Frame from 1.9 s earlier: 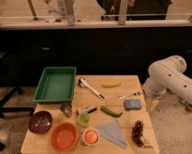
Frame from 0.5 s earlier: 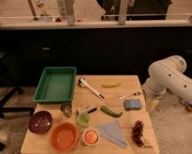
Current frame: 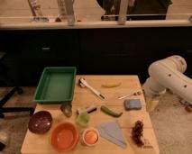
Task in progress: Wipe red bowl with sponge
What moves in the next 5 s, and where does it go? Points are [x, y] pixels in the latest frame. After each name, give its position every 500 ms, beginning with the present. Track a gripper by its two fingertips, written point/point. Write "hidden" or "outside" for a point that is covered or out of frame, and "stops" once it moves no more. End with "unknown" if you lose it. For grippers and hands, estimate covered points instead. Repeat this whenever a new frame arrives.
robot's right gripper: [148, 111]/[143, 89] [148, 111]/[143, 89] [149, 111]/[143, 89] [149, 111]/[144, 91] [146, 110]/[141, 92] [143, 111]/[137, 94] [141, 111]/[136, 95] [140, 112]/[136, 95] [140, 111]/[136, 96] [141, 112]/[137, 98] [139, 109]/[136, 102]

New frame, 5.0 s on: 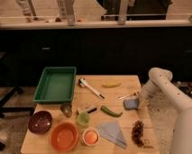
blue sponge: [132, 104] [133, 102] [133, 100] [127, 104] [121, 110] [120, 111] [119, 112] [105, 116] [95, 121] [93, 123] [93, 123]
robot's right gripper: [139, 109]/[136, 102] [139, 103]/[139, 102] [139, 100]/[139, 98] [133, 102]/[133, 101] [127, 108]/[126, 106] [126, 108]/[125, 107] [125, 109]/[125, 108] [111, 113]/[111, 111] [103, 118]/[102, 116] [100, 120]/[100, 118] [100, 120]/[100, 119]

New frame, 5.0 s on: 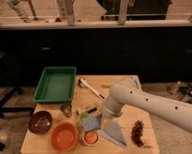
blue sponge: [93, 123] [80, 127] [69, 135] [62, 138] [62, 137] [64, 136] [67, 136] [67, 136] [65, 136] [58, 137] [54, 139]
robot's right gripper: [100, 120]/[100, 119] [88, 123]/[88, 121] [78, 130]/[78, 128] [71, 133]/[70, 132] [68, 132]/[68, 131] [73, 132]/[72, 131] [74, 132]/[74, 131] [74, 132]/[74, 131] [73, 132]/[73, 130] [63, 132]/[62, 131] [62, 134]/[61, 133]

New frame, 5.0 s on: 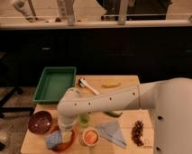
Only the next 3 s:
blue sponge: [54, 139] [61, 136] [52, 135] [45, 138] [47, 139] [50, 139] [52, 139]
robot's right gripper: [62, 134]/[61, 133] [70, 131]/[70, 130] [58, 130]/[58, 129] [53, 133]/[52, 131] [67, 134]/[67, 133] [72, 133]/[72, 132] [60, 134]/[59, 132]

